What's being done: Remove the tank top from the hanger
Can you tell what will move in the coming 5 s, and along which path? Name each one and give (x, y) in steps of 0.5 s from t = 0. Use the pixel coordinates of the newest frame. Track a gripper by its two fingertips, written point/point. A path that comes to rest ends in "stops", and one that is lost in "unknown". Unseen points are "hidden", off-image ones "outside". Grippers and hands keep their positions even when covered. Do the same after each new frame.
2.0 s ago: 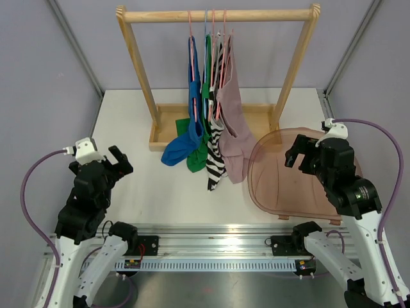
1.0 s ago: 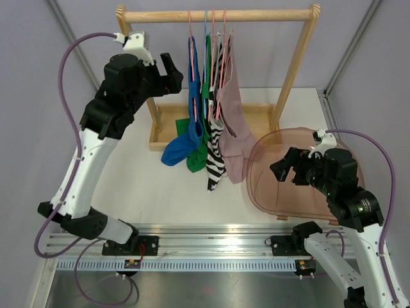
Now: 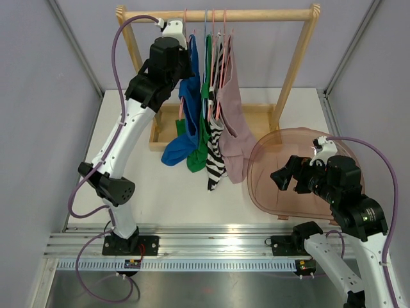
blue tank top: (186, 116) (178, 112) (159, 142) (169, 177) (170, 178) (171, 178) (172, 177) (175, 176) (191, 185) (202, 196) (203, 198)
pink wire hanger: (185, 69) (164, 70) (134, 117) (158, 192) (161, 191) (159, 192) (157, 188) (150, 163) (140, 101) (152, 120) (165, 86)
robot's left gripper: (188, 62)/(188, 62) (170, 54)/(170, 54) (134, 119)/(134, 119) (165, 193)/(165, 193) (170, 189)/(170, 189) (170, 190)/(170, 190) (162, 193)/(162, 193) (155, 170)/(155, 170) (149, 110)/(149, 110) (157, 122)/(157, 122) (171, 83)/(171, 83)
robot's right gripper: (272, 174)/(293, 175) (269, 175)/(289, 174) (252, 162)/(262, 158) (201, 168)/(208, 166) (183, 175)/(196, 173) (187, 168)/(190, 167) (208, 156)/(208, 156) (201, 164)/(201, 164) (200, 171)/(200, 171) (192, 199)/(208, 189) (202, 189)/(219, 180)

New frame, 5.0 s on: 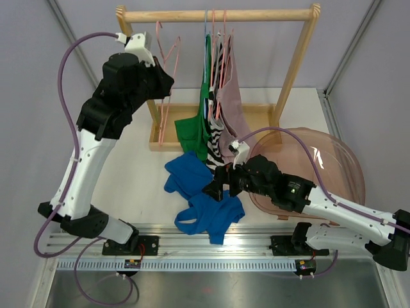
blue tank top: (202, 198) (202, 198) (202, 198) (202, 198) (203, 198) (228, 192) (280, 183) (283, 193) stops
pink wire hanger: (166, 83) (159, 64) (166, 68) (166, 68) (163, 65) (165, 66) (164, 65) (164, 65) (166, 65) stops
robot's left gripper: (171, 79)/(171, 79) (164, 60)/(165, 60) (150, 74)/(174, 69) (103, 115)/(130, 108) (106, 140)/(133, 134) (103, 144)/(131, 139) (109, 137)/(135, 135) (133, 95)/(160, 96) (184, 72)/(211, 77) (195, 67)/(210, 69) (195, 65)/(203, 66)
robot's right gripper: (203, 189)/(220, 180) (204, 197)/(221, 188) (197, 205)/(215, 196) (198, 203)/(209, 197) (202, 196)/(207, 193) (230, 168)/(235, 166) (285, 157)/(294, 158) (277, 158)/(305, 160) (273, 164)/(299, 165) (265, 169)/(289, 168) (261, 170)/(284, 168)

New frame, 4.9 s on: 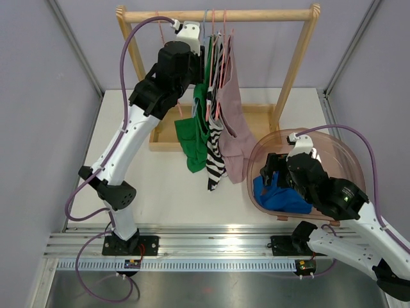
green tank top: (197, 125) (197, 124) (188, 110) (176, 145) (173, 171) (174, 174) (175, 174) (178, 173) (180, 173) (181, 182) (181, 183)
black and white striped tank top: (216, 127) (215, 127) (213, 123) (211, 120) stops
pink wire hanger: (169, 65) (168, 65) (166, 65) (165, 65) (159, 63) (163, 64) (161, 65) (163, 66) (163, 66) (167, 65) (169, 65)
blue wire hanger: (202, 67) (202, 66) (181, 65) (162, 121) (159, 172) (164, 188) (166, 190) (167, 187) (173, 146) (166, 99) (161, 92)
robot's left gripper: (193, 65)/(203, 66) (202, 66)/(202, 66) (183, 56)/(184, 56) (163, 124)/(164, 124) (160, 177)/(160, 178) (171, 193)/(171, 193) (170, 194)/(170, 194) (166, 197)/(167, 197) (168, 165)/(168, 165) (169, 116)/(169, 116) (162, 110)/(162, 110)
robot's right gripper: (261, 170)/(284, 168) (261, 170)/(284, 168) (261, 171)/(284, 169) (244, 172)/(264, 166) (203, 175)/(218, 171) (190, 174)/(202, 170) (205, 167)/(205, 167) (216, 161)/(216, 161) (209, 170)/(209, 170) (206, 172)/(206, 172) (200, 192)/(200, 192)

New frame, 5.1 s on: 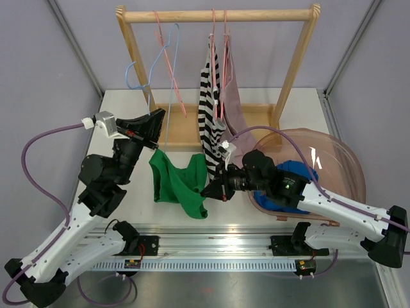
green tank top: (181, 184) (190, 184) (187, 194) (196, 197) (197, 197) (197, 197) (197, 197) (195, 197) (195, 196) (226, 185) (276, 174)
pink wire hanger: (169, 65) (167, 65) (168, 65) (165, 65) (163, 65) (161, 65) (160, 65) (161, 65) (163, 66) (169, 66) (165, 65)
blue wire hanger: (160, 91) (163, 91) (178, 91) (172, 86) (182, 71) (174, 55) (172, 63) (175, 64) (174, 64) (180, 63) (179, 62)
robot's left gripper: (164, 109)/(164, 109) (166, 110)/(166, 110) (181, 105)/(181, 105) (175, 100)/(176, 100) (187, 69)/(187, 69) (180, 57)/(180, 57) (168, 80)/(188, 74) (145, 98)/(167, 92) (118, 123)/(141, 119) (114, 127)/(139, 124) (109, 103)/(136, 102)
robot's right gripper: (202, 193)/(202, 193) (229, 186)/(229, 186) (210, 199)/(210, 199) (221, 189)/(228, 184) (215, 191)/(232, 182) (213, 191)/(230, 181) (204, 197)/(223, 188) (193, 212)/(211, 200) (197, 206)/(198, 205) (230, 171)/(231, 171) (288, 158)/(290, 158)

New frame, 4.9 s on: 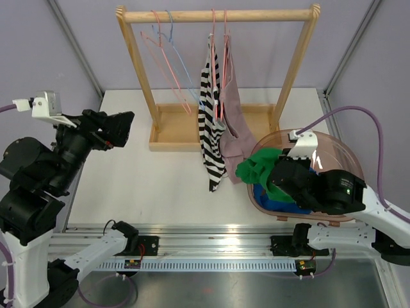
green tank top: (268, 173) (308, 177) (308, 180) (309, 180) (309, 180) (309, 180) (309, 180) (309, 180) (309, 180) (309, 179) (309, 176)
black and white striped tank top: (211, 120) (211, 120) (211, 120) (211, 120) (211, 120) (212, 121) (212, 120) (203, 118) (190, 146) (185, 172) (188, 187)
pink wire hanger: (214, 69) (214, 69) (214, 69) (214, 69) (213, 69) (209, 68) (207, 67) (191, 68) (169, 114) (166, 158) (176, 188)
robot's left gripper: (107, 112)/(133, 111) (149, 81)/(177, 82) (168, 78)/(198, 80) (188, 58)/(215, 62) (203, 63)/(215, 65) (202, 62)/(210, 63) (208, 64)/(208, 64) (193, 56)/(193, 56) (170, 117)/(171, 117) (169, 175)/(169, 175) (179, 190)/(179, 190)
robot's right gripper: (279, 162)/(281, 162) (322, 158)/(323, 158) (296, 145)/(322, 152) (281, 142)/(304, 146) (277, 149)/(298, 151) (276, 150)/(297, 151) (276, 150)/(297, 151) (274, 151)/(295, 152) (253, 155)/(265, 151) (227, 173)/(234, 168) (207, 175)/(218, 171)

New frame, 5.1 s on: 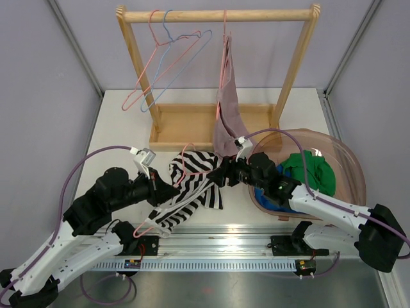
black and white striped tank top: (188, 189) (191, 187) (194, 184) (190, 188) (196, 192) (202, 196) (204, 198) (204, 198) (204, 198) (211, 194) (222, 188)
pink wire hanger: (177, 193) (178, 191) (173, 184) (181, 139) (181, 114) (181, 89) (174, 66) (178, 67) (183, 66) stops
robot's left gripper: (180, 190)/(180, 190) (179, 190)/(179, 190) (170, 188)/(170, 188) (174, 149)/(174, 149) (171, 116)/(171, 116) (180, 95)/(180, 95) (175, 62)/(175, 62) (178, 64)/(180, 64) (156, 69)/(177, 66) (122, 105)/(146, 103) (112, 132)/(138, 130)
robot's right gripper: (208, 175)/(218, 171) (222, 166)/(222, 166) (225, 160)/(225, 160) (214, 175)/(214, 175) (206, 183)/(206, 183) (207, 184)/(222, 174) (214, 184)/(229, 174) (215, 185)/(231, 175) (210, 191)/(229, 182) (204, 202)/(223, 193) (208, 195)/(208, 195)

